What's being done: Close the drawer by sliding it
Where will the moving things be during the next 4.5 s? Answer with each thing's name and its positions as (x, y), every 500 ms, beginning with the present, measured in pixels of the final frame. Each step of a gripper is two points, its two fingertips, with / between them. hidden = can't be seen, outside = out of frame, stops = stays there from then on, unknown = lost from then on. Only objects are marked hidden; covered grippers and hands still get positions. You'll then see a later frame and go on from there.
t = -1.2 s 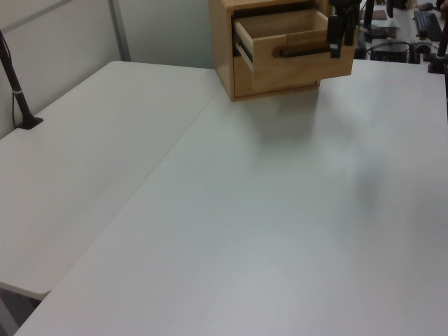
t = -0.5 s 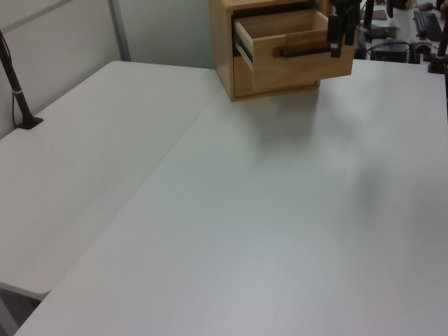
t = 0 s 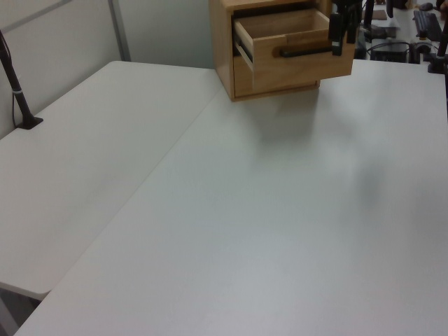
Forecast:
wooden drawer with black handle: (291, 44) (291, 44) (291, 44) (288, 41) (281, 33) (272, 25) (269, 21) stops
gripper: (351, 44)/(338, 55) (351, 52)/(338, 61) (330, 70)/(330, 70) (309, 63)/(308, 63) (293, 52)/(292, 52) (287, 40)/(286, 40) (283, 35)/(283, 35) (285, 31)/(283, 31) (289, 27)/(274, 29) (316, 46)/(299, 58)

